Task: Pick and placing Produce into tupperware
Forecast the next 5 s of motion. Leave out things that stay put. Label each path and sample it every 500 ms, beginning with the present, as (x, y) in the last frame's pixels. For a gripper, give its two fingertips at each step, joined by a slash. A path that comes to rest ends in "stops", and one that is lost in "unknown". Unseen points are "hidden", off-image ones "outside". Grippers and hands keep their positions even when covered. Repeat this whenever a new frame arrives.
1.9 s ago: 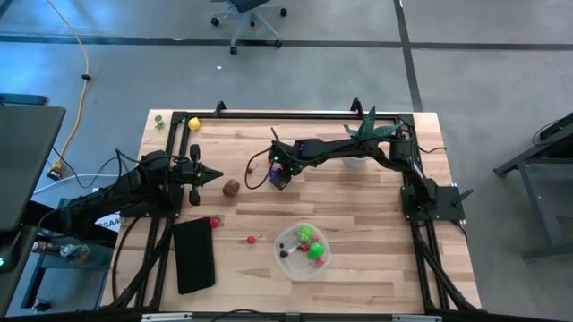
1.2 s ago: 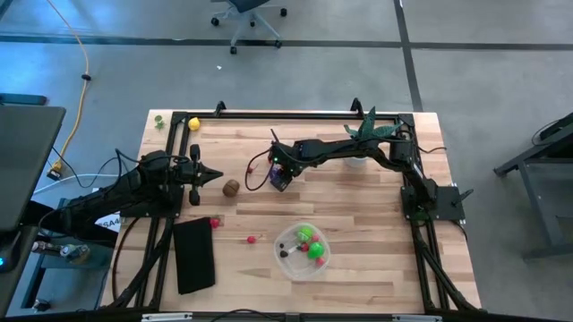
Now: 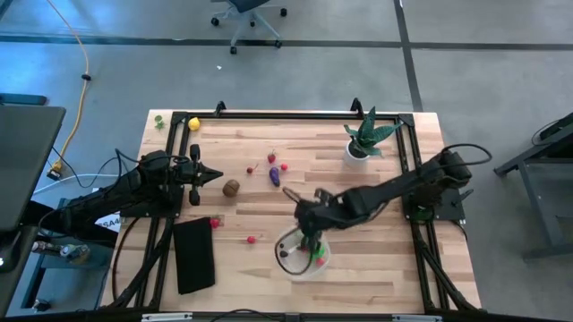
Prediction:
robot's right gripper: (300, 228)/(302, 220) (294, 246)/(294, 238) (293, 252)/(292, 244) (294, 252)/(293, 245) (294, 252)/(293, 245) (293, 253)/(292, 242) (287, 244)/(287, 231) (266, 176)/(274, 168) (266, 176)/(275, 170) (268, 177)/(277, 172) (268, 181)/(277, 175)

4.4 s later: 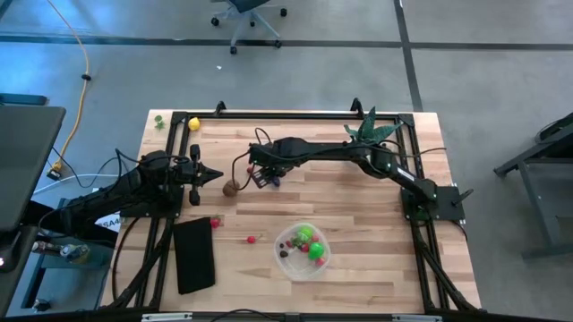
robot's right gripper: (268, 178)/(277, 172) (268, 179)/(277, 174) (268, 181)/(277, 176) (267, 181)/(276, 175) (268, 179)/(275, 175) (268, 179)/(274, 175) (264, 182)/(270, 176) (279, 192)/(284, 184) (300, 219)/(305, 211) (298, 261)/(300, 251) (297, 262)/(298, 253)

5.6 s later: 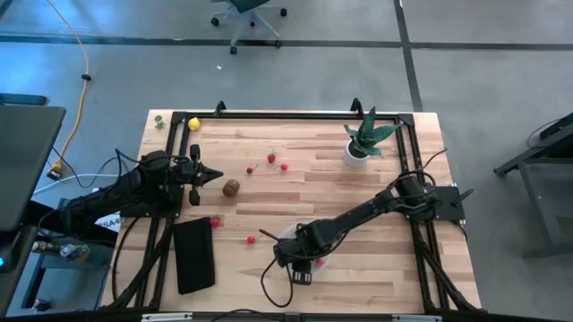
robot's right gripper: (298, 266)/(298, 257) (298, 266)/(299, 256) (297, 266)/(298, 254) (281, 227)/(283, 215) (276, 184)/(278, 174) (284, 170)/(287, 160) (284, 170)/(287, 161) (282, 171)/(285, 162) (282, 173)/(284, 167) stops

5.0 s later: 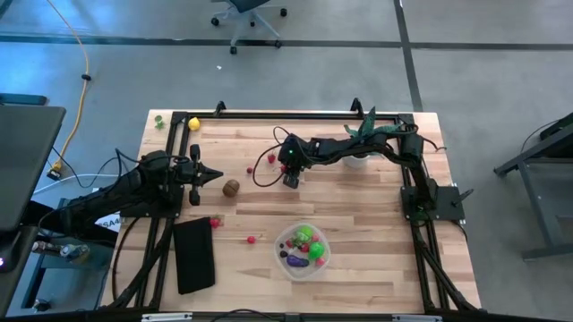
red cherry: (284, 168) (281, 182) (294, 221) hidden hidden hidden (296, 253) stops
robot's right gripper: (282, 172)/(283, 168) (275, 177)/(276, 173) (294, 226)/(295, 221) (297, 254)/(298, 249) (298, 256)/(298, 250) (298, 254)/(299, 246) (278, 208)/(282, 201) (267, 156)/(272, 153) (270, 159)/(276, 156) (267, 156)/(278, 152) (265, 160)/(277, 156)

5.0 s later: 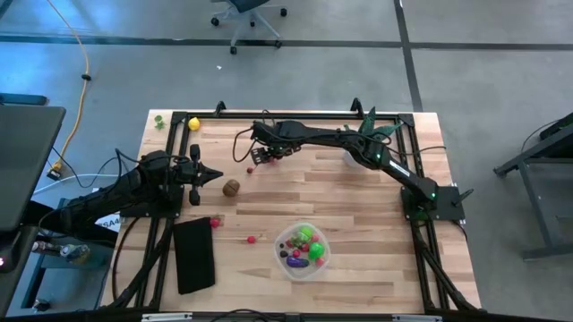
red strawberry: (271, 157) (271, 157) (272, 158) (272, 158) hidden hidden hidden hidden hidden hidden (295, 248)
robot's right gripper: (265, 160)/(277, 156) (267, 160)/(277, 157) (269, 159)/(275, 157) (268, 164)/(273, 160) (276, 179)/(280, 173) (291, 220)/(295, 212) (294, 252)/(297, 245) (294, 255)/(297, 248) (293, 255)/(297, 246) (291, 244)/(296, 231) (314, 214)/(317, 201)

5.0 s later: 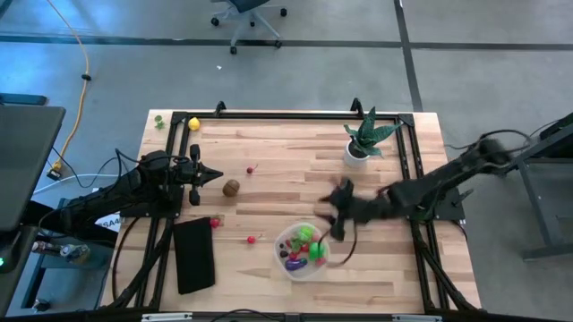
robot's left gripper: (223, 175)/(223, 175) (223, 175)/(223, 175) (223, 175)/(223, 175) (223, 175)/(223, 175) (223, 175)/(223, 175) (223, 172)/(223, 172) (218, 165)/(218, 165) (227, 181)/(227, 181) (227, 177)/(227, 178) (227, 177)/(230, 188) (229, 175)/(232, 190)
robot's right gripper: (314, 214)/(317, 201) (332, 182)/(332, 176) (337, 182)/(338, 181) stops

